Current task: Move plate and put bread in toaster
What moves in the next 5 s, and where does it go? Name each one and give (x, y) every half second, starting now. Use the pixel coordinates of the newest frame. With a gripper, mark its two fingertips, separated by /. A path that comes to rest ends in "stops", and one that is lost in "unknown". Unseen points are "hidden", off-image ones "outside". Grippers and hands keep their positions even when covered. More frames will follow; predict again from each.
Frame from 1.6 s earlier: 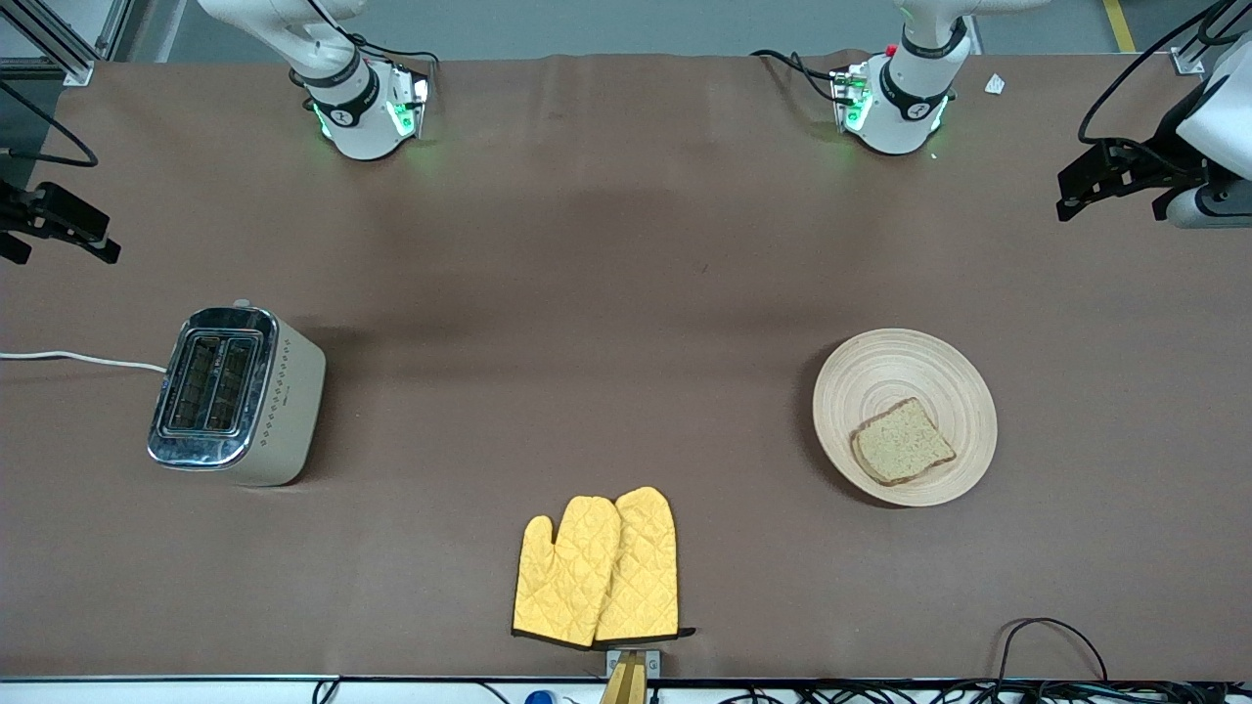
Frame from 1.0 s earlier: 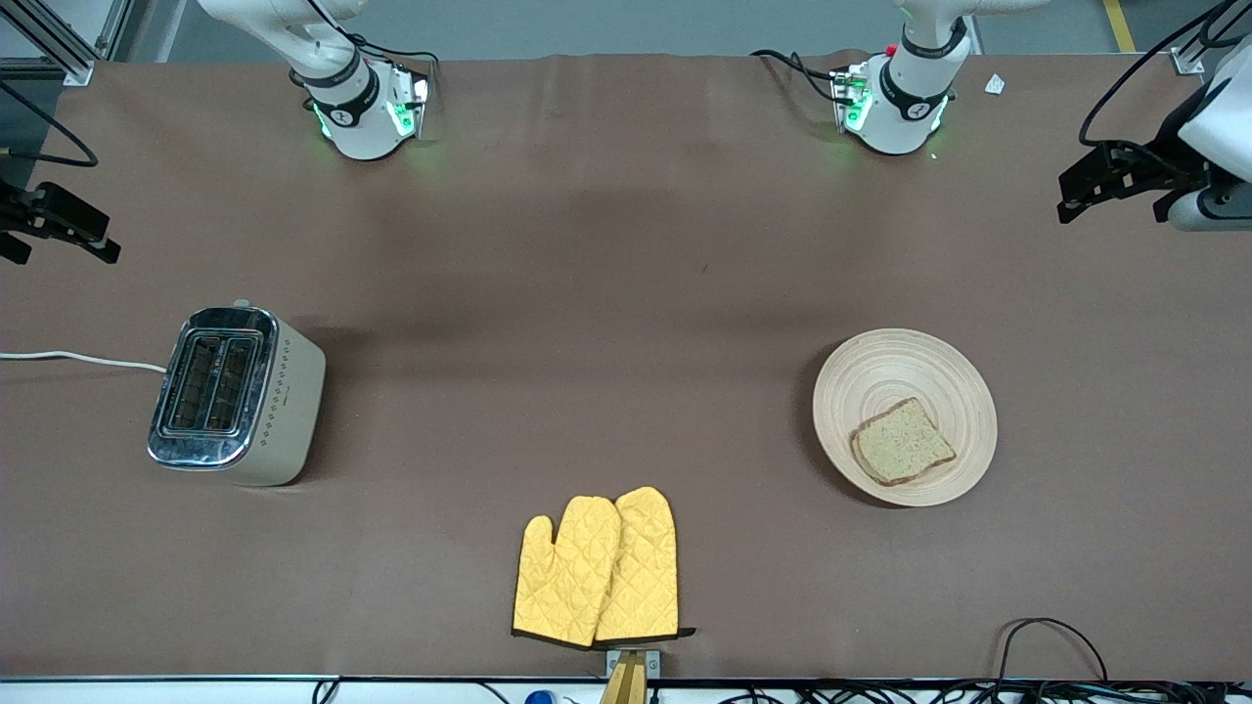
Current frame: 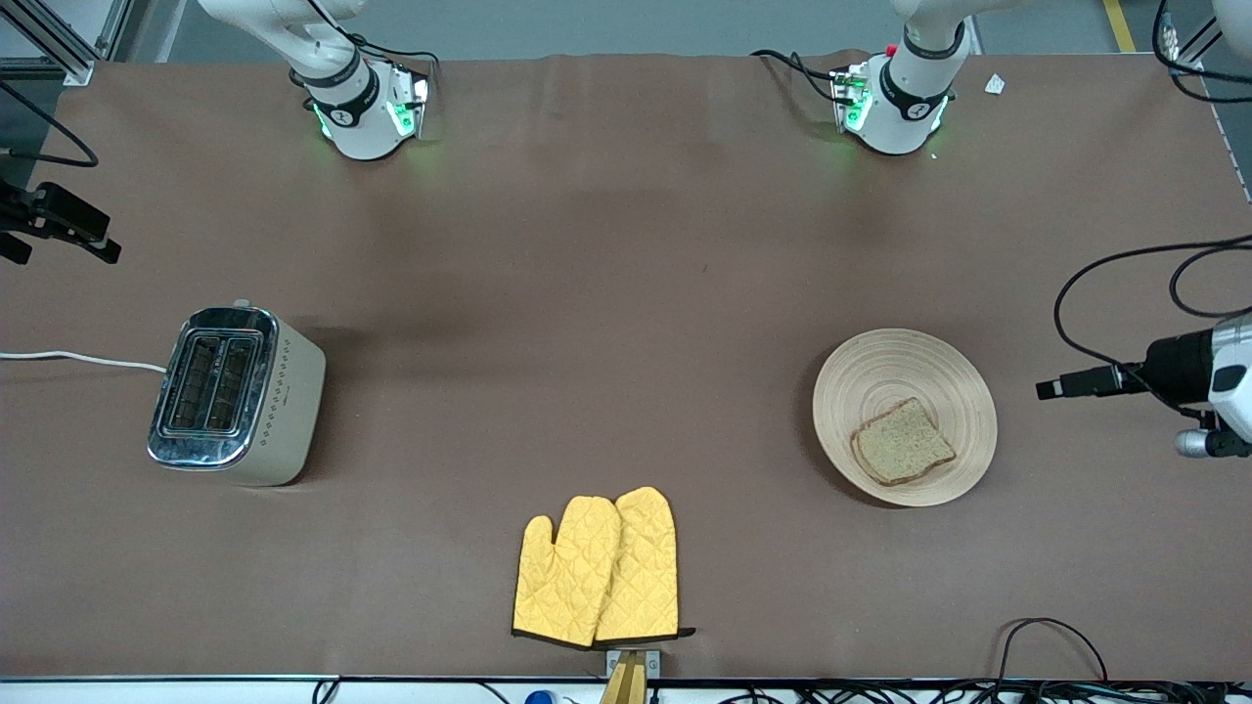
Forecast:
round wooden plate: (904, 417) (904, 417) (904, 417) (904, 417) (903, 418) (883, 420) (823, 422) (741, 413) (652, 382) (585, 361) (578, 363)
slice of bread: (902, 442) (902, 442) (902, 442) (902, 442) (901, 443) (880, 445) (817, 448) (734, 440) (643, 408) (576, 386) (572, 387)
robot's left gripper: (1040, 391)/(1081, 388) (1032, 418)/(1057, 419) (1004, 422)/(1018, 428) (985, 426)/(993, 430) (983, 426)/(986, 428) (978, 422)/(979, 424) (916, 432)/(917, 434) (819, 428)/(821, 430) (707, 396)/(710, 398) (663, 376)/(665, 377) (652, 377)/(655, 379)
robot's right gripper: (29, 252)/(113, 252) (29, 252)/(113, 252) (29, 252)/(113, 252) (29, 252)/(113, 252) (29, 252)/(113, 252) (29, 252)/(112, 252) (27, 253)/(111, 253) (27, 253)/(110, 253) (23, 254)/(107, 254) (0, 258)/(85, 261) (25, 249)/(105, 253)

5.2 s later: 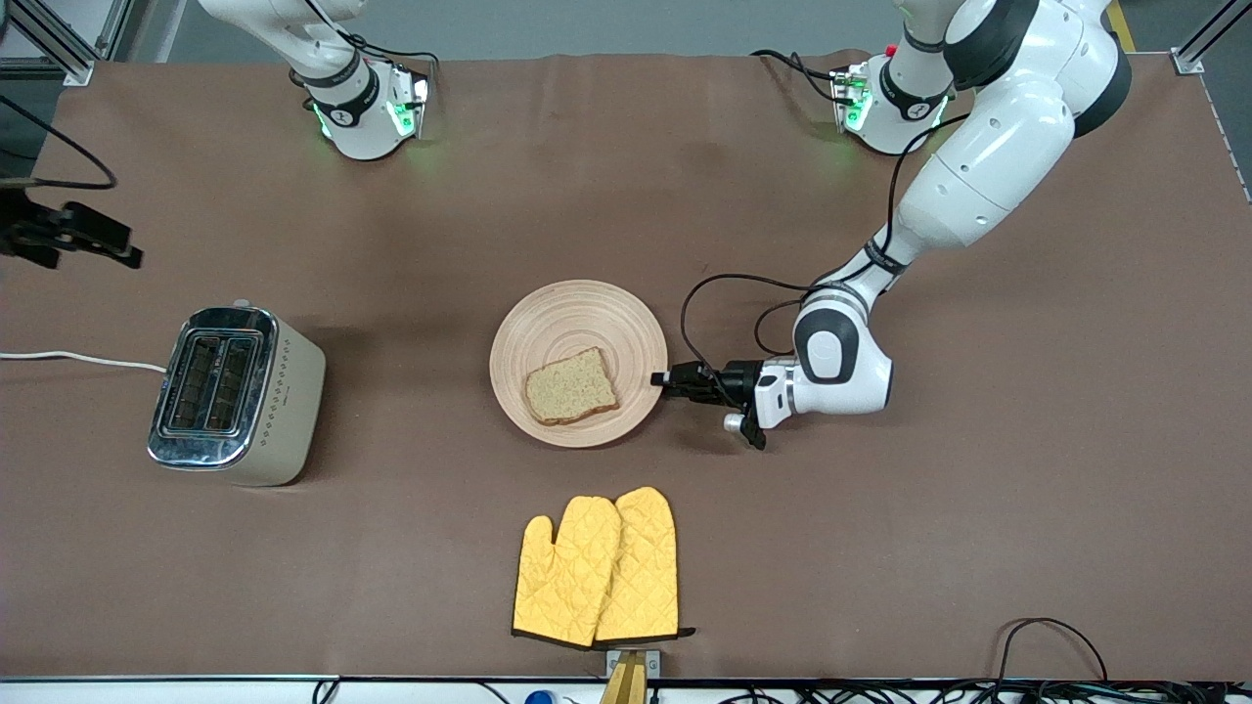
slice of bread: (571, 387) (571, 387) (571, 387) (571, 387) (571, 387) (572, 387) (554, 390) (487, 395) (331, 391) (240, 396) hidden
robot's left gripper: (650, 379)/(658, 386) (713, 427)/(737, 437) (837, 444)/(870, 448) (889, 394)/(946, 393) (969, 338)/(1043, 337) (1055, 279)/(1141, 271) (1054, 233)/(1142, 227) (1048, 229)/(1135, 224) (1038, 225)/(1124, 224) stops
robot's right gripper: (60, 256)/(137, 257) (285, 323)/(350, 322) (483, 349)/(542, 347) (509, 379)/(562, 377) (518, 391)/(562, 389) (527, 398)/(555, 397) (536, 395)/(540, 395) (451, 371)/(455, 372) (279, 364)/(283, 365) (144, 364)/(149, 365) (128, 355)/(134, 356)

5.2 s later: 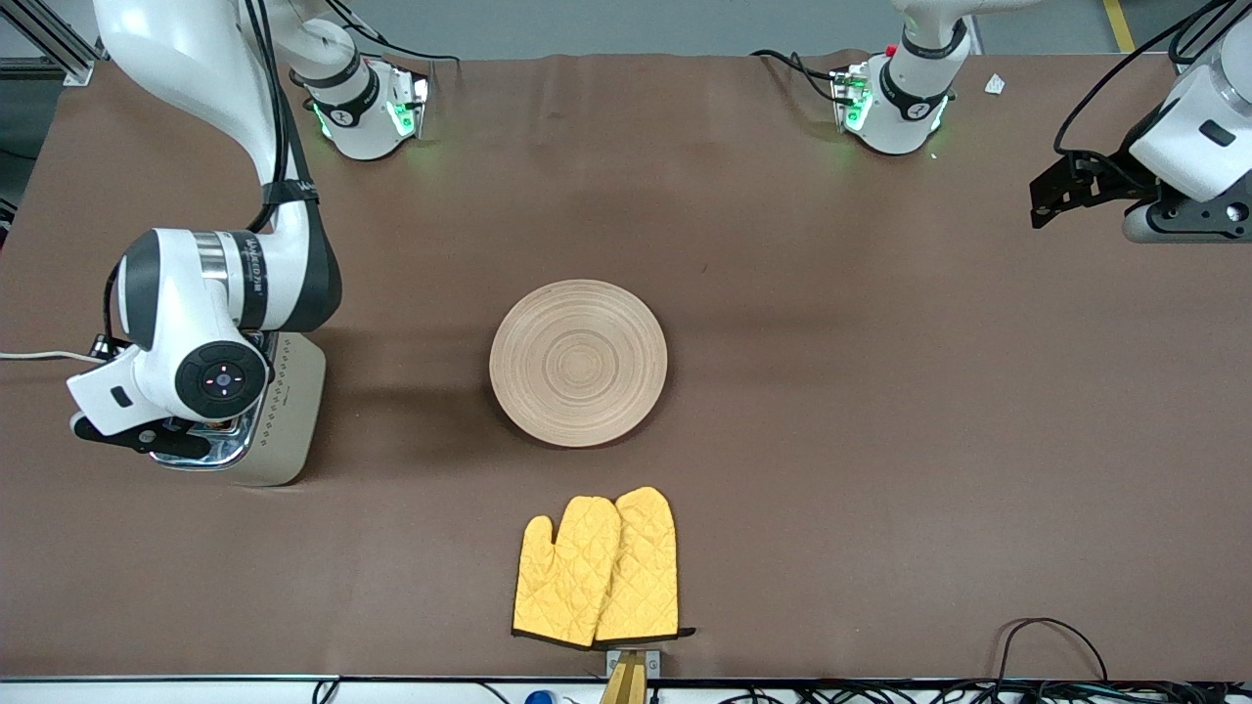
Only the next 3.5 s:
robot's right gripper: (140, 352)/(145, 354) (197, 348)/(202, 350) (224, 351)/(228, 352) (169, 374)/(171, 375) (167, 374)/(208, 384) (77, 342)/(155, 356) (28, 274)/(107, 283) (22, 238)/(101, 244)

